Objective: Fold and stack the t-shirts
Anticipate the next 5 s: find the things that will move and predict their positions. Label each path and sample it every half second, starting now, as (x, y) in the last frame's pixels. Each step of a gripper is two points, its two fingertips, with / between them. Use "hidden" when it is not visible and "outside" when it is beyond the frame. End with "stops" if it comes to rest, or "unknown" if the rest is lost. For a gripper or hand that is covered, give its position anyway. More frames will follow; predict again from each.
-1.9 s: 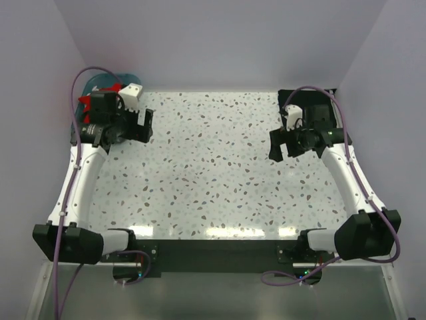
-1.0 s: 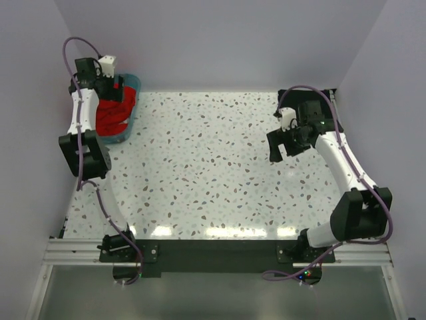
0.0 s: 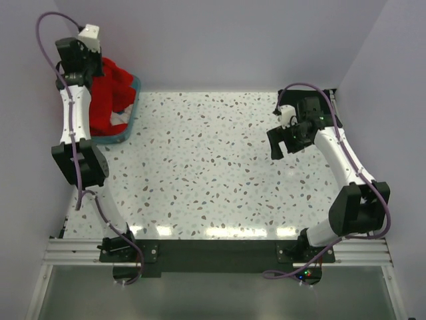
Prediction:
red t-shirt: (108, 99) (130, 81) (185, 121) (211, 161) (212, 162) (212, 162) (212, 163) (218, 162) (239, 157) (229, 164) (221, 167)
robot's left gripper: (101, 62)/(101, 62) (130, 4)/(130, 4) (136, 15)/(142, 18) (129, 108)/(146, 111) (174, 143)/(185, 156) (188, 133)/(197, 146) (210, 130)/(213, 143) (205, 137)/(205, 137) (175, 123)/(179, 139) (205, 105)/(211, 131) (211, 121)/(211, 121)
robot's right gripper: (272, 158)/(291, 150) (271, 156)/(290, 148) (271, 154)/(290, 147) (264, 164)/(280, 157) (250, 162)/(261, 157) (251, 154)/(263, 148) (255, 152)/(255, 152) (265, 147)/(265, 147) (265, 105)/(265, 105) (217, 114)/(217, 114) (215, 127)/(223, 110)

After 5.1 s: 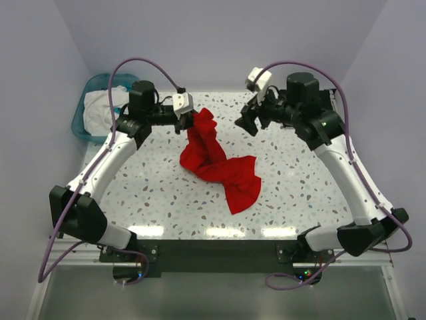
red t-shirt: (220, 166) (219, 167) (212, 161) (208, 159) (203, 161) (200, 165) (198, 187) (198, 188) (198, 188) (198, 188) (203, 177)
robot's left gripper: (207, 120)/(207, 120) (204, 122)/(204, 122) (194, 114)/(194, 114) (189, 94)/(189, 94) (154, 43)/(154, 43) (157, 95)/(157, 95) (163, 142)/(163, 142) (161, 159)/(161, 159) stops
robot's right gripper: (235, 123)/(247, 106) (245, 163)/(252, 151) (243, 163)/(245, 158) (255, 143)/(255, 143) (292, 121)/(292, 121) (298, 205)/(303, 182) (256, 163)/(261, 153) (204, 146)/(210, 141) (196, 149)/(202, 145) (194, 152)/(200, 149) (194, 151)/(194, 151)

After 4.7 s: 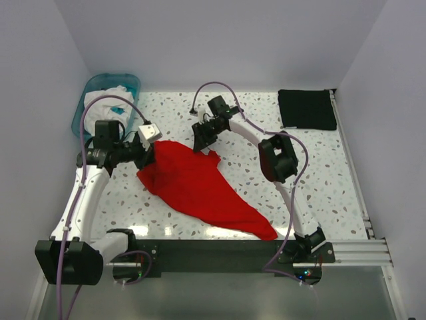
red t-shirt: (198, 188) (207, 171) (215, 154) (224, 137) (221, 112) (217, 86) (214, 141) (215, 164) stops
robot's left gripper: (161, 157)/(161, 157) (161, 156)/(161, 156) (151, 132)/(151, 132) (136, 104)/(136, 104) outside (133, 43)/(133, 43) (154, 162)/(165, 187) (156, 164)/(163, 182) (172, 170)/(176, 183) (169, 155)/(175, 167) (142, 158)/(149, 168)
robot's right gripper: (193, 152)/(197, 150) (195, 151)/(195, 151) (230, 112)/(230, 112) (289, 83)/(289, 83) (299, 10)/(299, 10) (313, 32)/(313, 32) (288, 178)/(302, 157) (285, 177)/(295, 162) (274, 181)/(280, 174) (278, 184)/(284, 178) (280, 188)/(286, 183)

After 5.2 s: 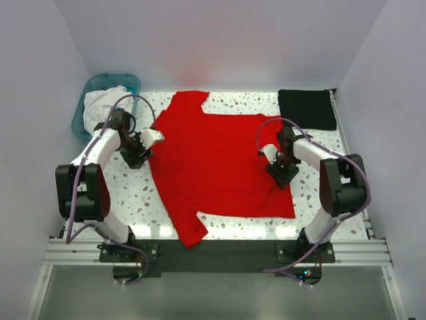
robot's left gripper: (135, 158)/(141, 168) (168, 160)/(173, 171) (156, 169)/(161, 179) (128, 165)/(133, 179) (165, 171)/(166, 187) (159, 191)/(159, 203) (156, 185)/(154, 199) (178, 200)/(175, 212) (168, 215)/(162, 226) (188, 207)/(187, 211) (187, 222)/(186, 224)
robot's right gripper: (280, 189)/(286, 184) (281, 188)/(286, 183) (282, 188)/(288, 183) (283, 188)/(288, 183) (281, 177)/(285, 173) (283, 191)/(287, 187) (284, 190)/(288, 187) (287, 187)/(291, 184) (293, 183)/(296, 180) stops

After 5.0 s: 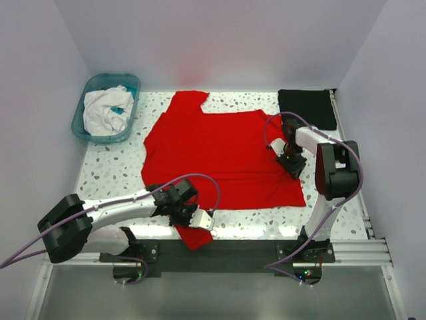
robot's left gripper: (187, 223)/(186, 225) (177, 239)/(177, 239) (195, 232)/(190, 239) (203, 241)/(197, 246) (195, 245)/(195, 245) (176, 249)/(170, 252) (186, 222)/(180, 231) (173, 182)/(176, 188) (160, 197)/(163, 202) (162, 183)/(165, 189) (154, 185)/(158, 189)
robot's right gripper: (294, 180)/(296, 178) (295, 179)/(297, 177) (295, 178)/(297, 177) (295, 178)/(297, 176) (295, 178)/(297, 176) (295, 178)/(297, 176) (293, 175)/(295, 173) (297, 184)/(299, 182) (303, 204)/(304, 203) (297, 185)/(298, 184) (295, 188)/(296, 187)

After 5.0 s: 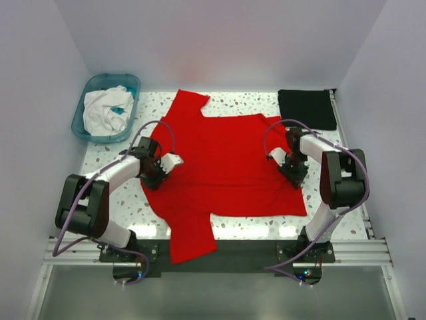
red t-shirt: (216, 171) (212, 181) stops
robot's left gripper: (154, 186)/(157, 190) (149, 203)/(151, 206) (162, 148)/(168, 157) (157, 117)/(166, 123) (158, 117)/(168, 123) (157, 110)/(169, 116) (159, 111)/(171, 117) (160, 108)/(172, 113) (163, 108)/(174, 113) (171, 109)/(171, 109) (170, 94)/(170, 94)
robot's right gripper: (295, 189)/(296, 188) (292, 208)/(293, 206) (283, 148)/(285, 146) (273, 126)/(277, 125) (274, 126)/(280, 125) (274, 126)/(275, 126) (274, 126)/(275, 126) (272, 125)/(280, 123) (274, 124)/(274, 124) stops

